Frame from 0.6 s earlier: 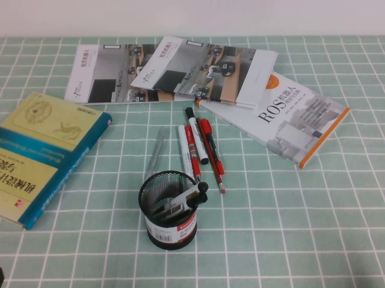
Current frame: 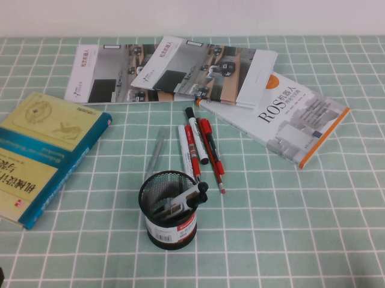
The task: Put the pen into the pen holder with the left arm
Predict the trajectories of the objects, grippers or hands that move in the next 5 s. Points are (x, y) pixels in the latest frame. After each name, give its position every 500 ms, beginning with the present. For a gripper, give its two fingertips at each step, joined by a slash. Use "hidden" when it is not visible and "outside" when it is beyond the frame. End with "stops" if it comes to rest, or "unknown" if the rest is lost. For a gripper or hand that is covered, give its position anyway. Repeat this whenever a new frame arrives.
gray translucent pen: (155, 155) (155, 155) (155, 155) (155, 155) (155, 155) (155, 155) (155, 155) (154, 156) (153, 156) (146, 141) (143, 111)
robot's left gripper: outside outside outside outside (97, 147)/(97, 147) (143, 130)/(143, 130) (148, 154)/(160, 157) (148, 156)/(159, 159) (154, 160)/(156, 160) (148, 108)/(151, 109) (134, 106)/(137, 107)

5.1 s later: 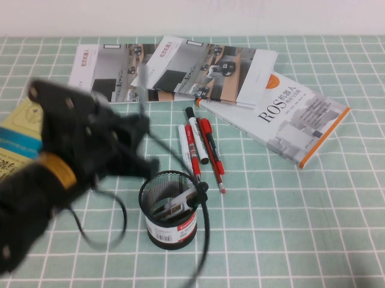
gray translucent pen: (143, 104) (170, 145) (179, 165) (178, 179) (178, 187) stops
robot's left gripper: (141, 122)/(144, 123) (170, 158)/(173, 160) (175, 173)/(178, 175) (171, 169)/(187, 179) (153, 152)/(165, 160) (85, 163)/(85, 163) (79, 200)/(79, 200) outside outside outside outside

